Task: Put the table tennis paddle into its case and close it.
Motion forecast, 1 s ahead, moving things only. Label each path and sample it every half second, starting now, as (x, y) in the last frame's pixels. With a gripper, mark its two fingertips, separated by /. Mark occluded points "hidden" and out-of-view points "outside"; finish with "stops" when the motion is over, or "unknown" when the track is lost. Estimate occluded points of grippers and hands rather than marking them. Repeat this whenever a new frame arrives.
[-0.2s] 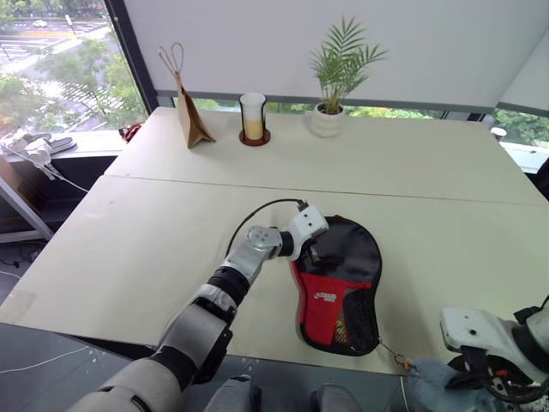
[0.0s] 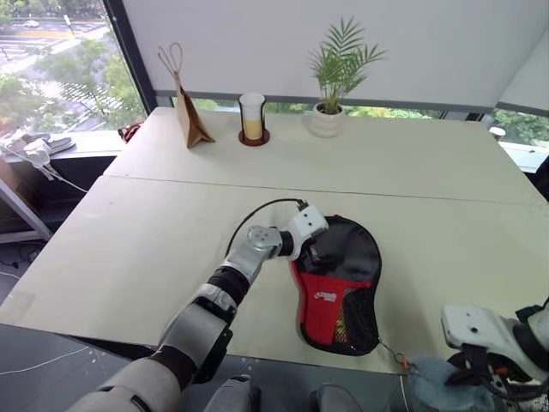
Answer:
blue-grey plush keychain: (449, 386) (434, 351) (437, 348)
left gripper: (342, 260)/(338, 251) (341, 259)/(336, 247) (314, 253)/(306, 223)
right gripper: (446, 361)/(445, 384) (425, 315)/(437, 361) (422, 228)/(418, 271)

